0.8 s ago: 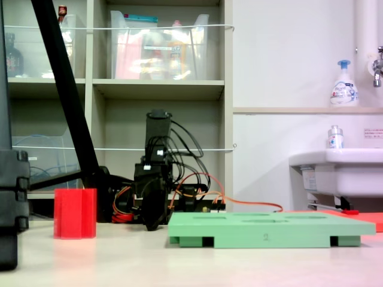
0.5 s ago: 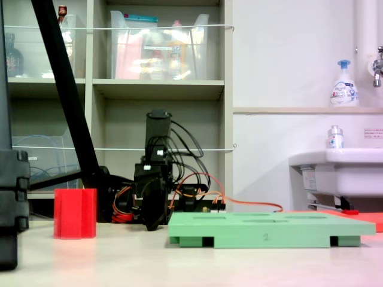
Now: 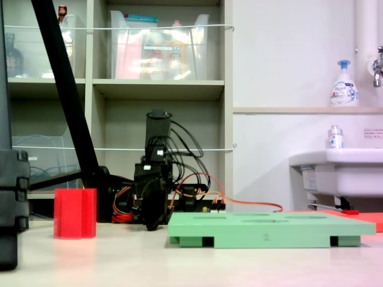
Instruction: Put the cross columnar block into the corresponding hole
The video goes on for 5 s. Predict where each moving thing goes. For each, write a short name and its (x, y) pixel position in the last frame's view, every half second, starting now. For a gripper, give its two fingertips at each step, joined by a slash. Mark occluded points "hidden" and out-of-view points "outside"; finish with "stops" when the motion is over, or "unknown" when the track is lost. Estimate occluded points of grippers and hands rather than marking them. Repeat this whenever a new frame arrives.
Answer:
red cross-shaped block: (75, 213) (75, 213) (75, 213) (75, 213) (75, 213) (75, 213) (75, 213) (78, 212) (130, 197) (183, 182) (236, 167)
black robot gripper: (150, 230)/(154, 230) (129, 206)/(152, 210) (107, 177)/(145, 188) (69, 157)/(125, 182) (40, 176)/(114, 203) (26, 192)/(109, 220) (40, 203)/(100, 222) (50, 203)/(102, 213) (104, 189)/(155, 196) (157, 175)/(208, 178) (211, 161)/(262, 160)

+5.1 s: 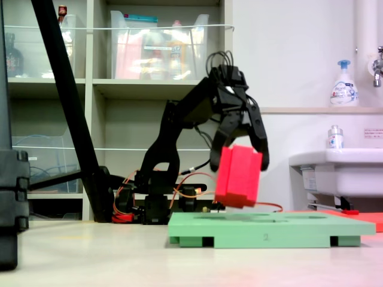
red cross-shaped block: (238, 176) (255, 185) (263, 191) (266, 197) (266, 205) (265, 214) stops
black robot gripper: (214, 171)/(264, 170) (230, 181)/(280, 177) (236, 187)/(288, 182) (239, 194)/(291, 190) (239, 200)/(291, 196) (237, 206)/(290, 200) (218, 157)/(279, 162) (188, 92)/(246, 104) (150, 73)/(157, 69) (151, 229)/(155, 229) (153, 230)/(157, 230)

